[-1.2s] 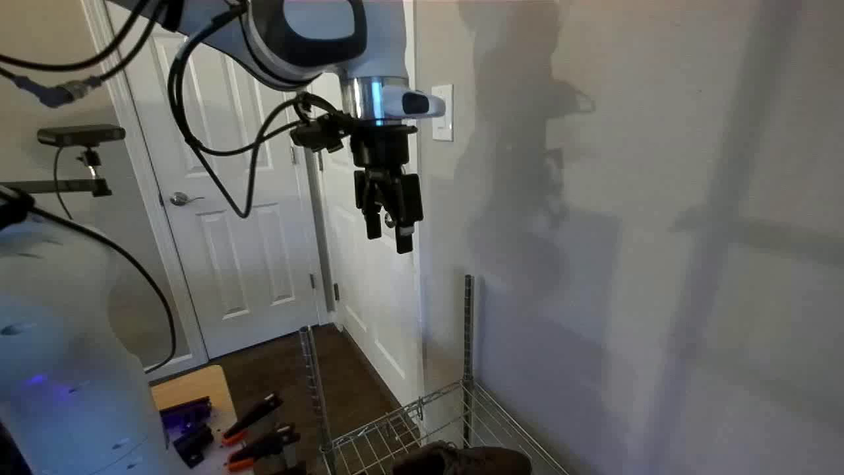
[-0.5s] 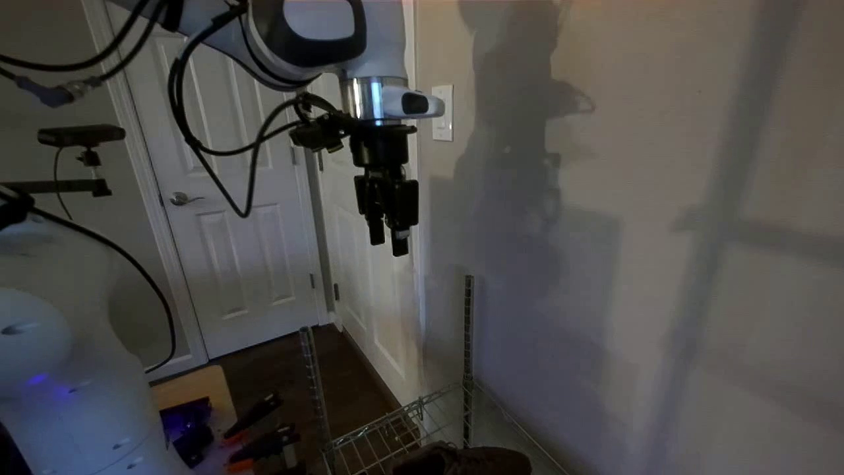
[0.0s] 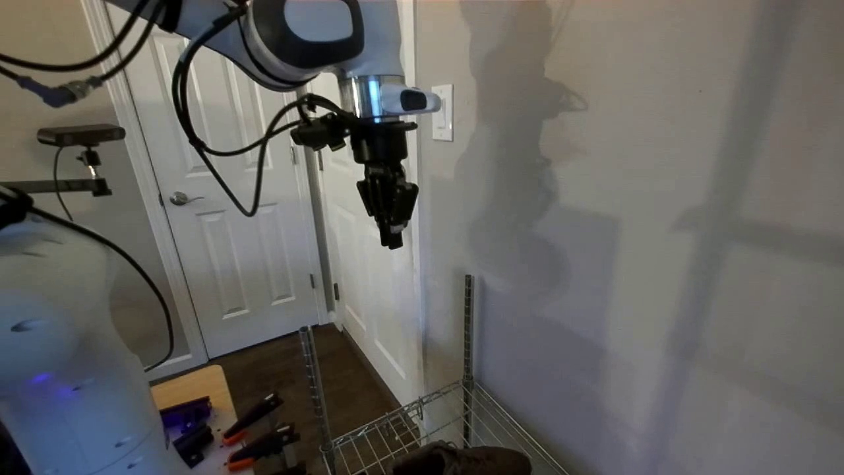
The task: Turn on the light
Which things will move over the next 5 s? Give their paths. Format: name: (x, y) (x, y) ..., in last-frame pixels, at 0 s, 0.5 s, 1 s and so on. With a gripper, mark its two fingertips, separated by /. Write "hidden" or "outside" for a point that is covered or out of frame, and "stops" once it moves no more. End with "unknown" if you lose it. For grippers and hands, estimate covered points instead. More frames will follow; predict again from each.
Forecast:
gripper: (396, 249)/(389, 246) (399, 236)/(397, 236) (390, 225)/(388, 225) (397, 211)/(395, 210) (400, 201)/(398, 201) (395, 195)/(393, 195) (398, 175)/(397, 176) (405, 157)/(403, 158) (414, 136)/(413, 137) (422, 132)/(419, 135) (425, 130)/(415, 137)

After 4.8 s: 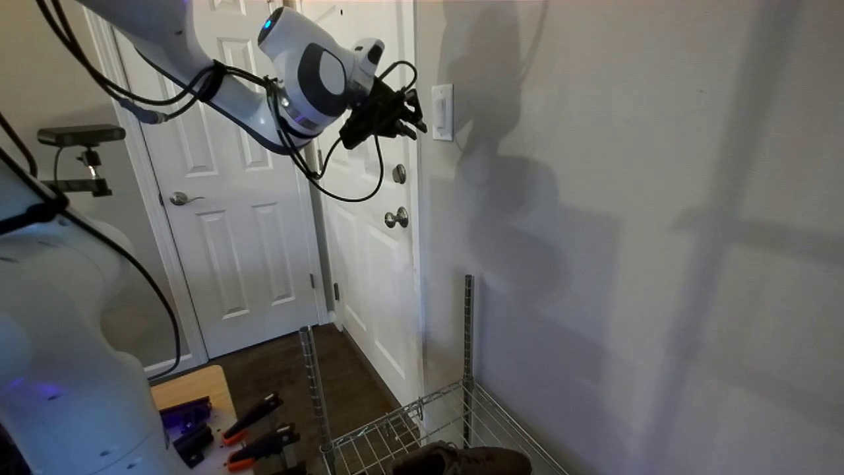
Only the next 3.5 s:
gripper: (425, 130)/(416, 137) (425, 130)/(415, 137) (406, 132)/(404, 133) (409, 113)/(408, 114) (421, 107)/(420, 108) (436, 104)/(435, 104) stops

